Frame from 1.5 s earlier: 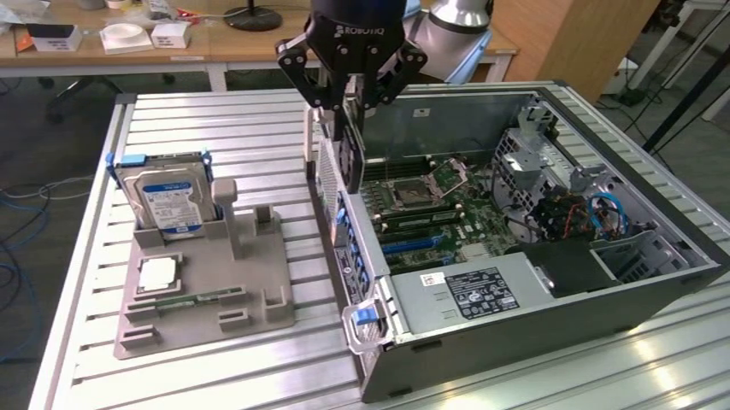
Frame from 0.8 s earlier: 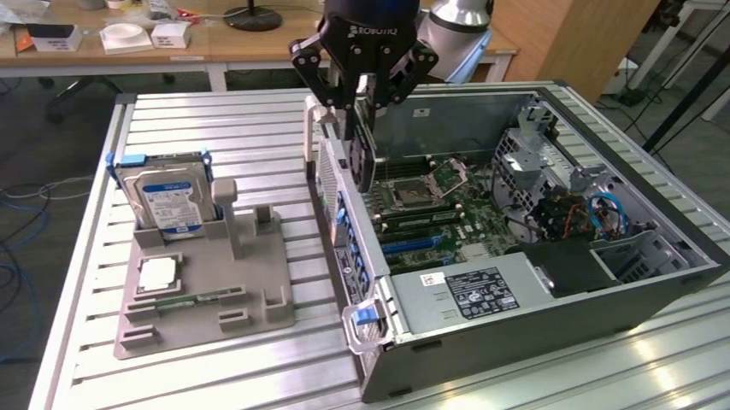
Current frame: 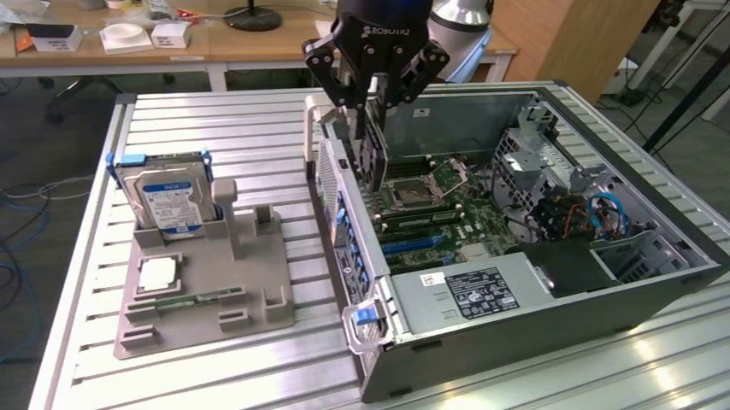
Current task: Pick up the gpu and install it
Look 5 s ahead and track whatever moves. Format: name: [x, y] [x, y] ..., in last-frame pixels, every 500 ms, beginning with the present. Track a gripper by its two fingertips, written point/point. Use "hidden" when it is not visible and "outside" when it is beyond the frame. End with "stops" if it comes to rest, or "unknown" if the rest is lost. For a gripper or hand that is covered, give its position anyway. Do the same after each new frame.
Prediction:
graphics card: [372, 137] [377, 136] [382, 136] [387, 136] [392, 136] [399, 135] [405, 134] [410, 134] [414, 133] [418, 132] [422, 132]
gripper: [371, 138]/[356, 139] [377, 137]/[363, 138] [383, 137]/[369, 138] [389, 136]/[374, 137] [394, 136]/[380, 137] [403, 135]/[389, 136] [409, 135]/[395, 136] [413, 134]/[399, 135] [417, 134]/[403, 135] [421, 133]/[408, 135] [427, 133]/[413, 134]

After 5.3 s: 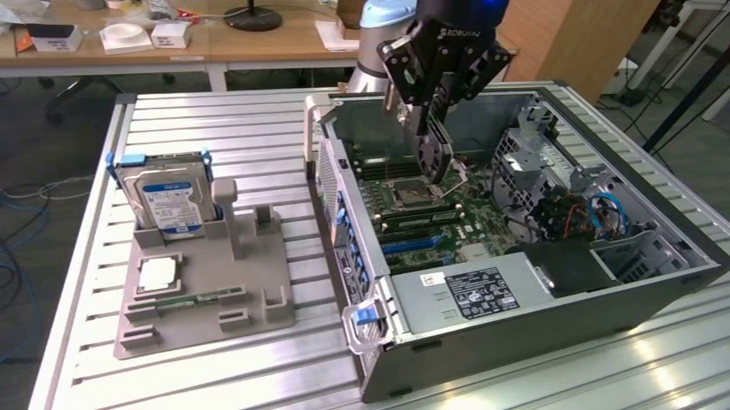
graphics card: [424, 132] [428, 131] [429, 131] [429, 131] [435, 130] [442, 130] [449, 129] [455, 129] [464, 128] [471, 127] [476, 126]
gripper: [430, 133]/[416, 134] [432, 133]/[419, 134] [433, 133]/[419, 134] [433, 133]/[420, 134] [438, 132]/[425, 133] [445, 131]/[432, 133] [453, 131]/[440, 132] [460, 130]/[447, 131] [471, 129]/[459, 130] [476, 128]/[463, 130] [483, 127]/[471, 129]

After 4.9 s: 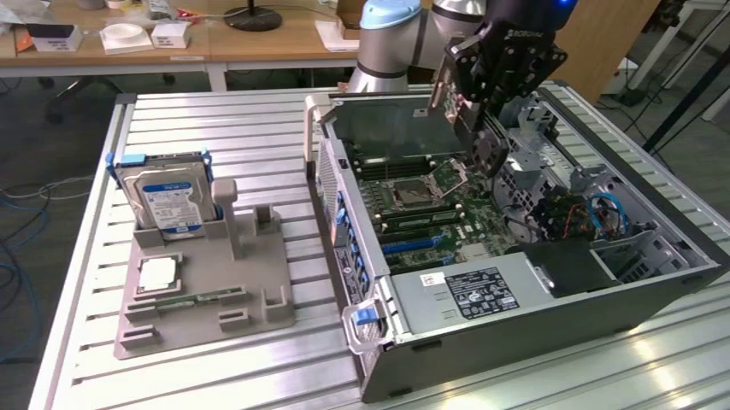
graphics card: [474, 126] [484, 126] [491, 125] [494, 125] [497, 125] stops
gripper: [481, 128]/[469, 129] [491, 127]/[479, 128] [501, 126]/[489, 127] [504, 126]/[492, 127] [509, 125]/[498, 126] stops

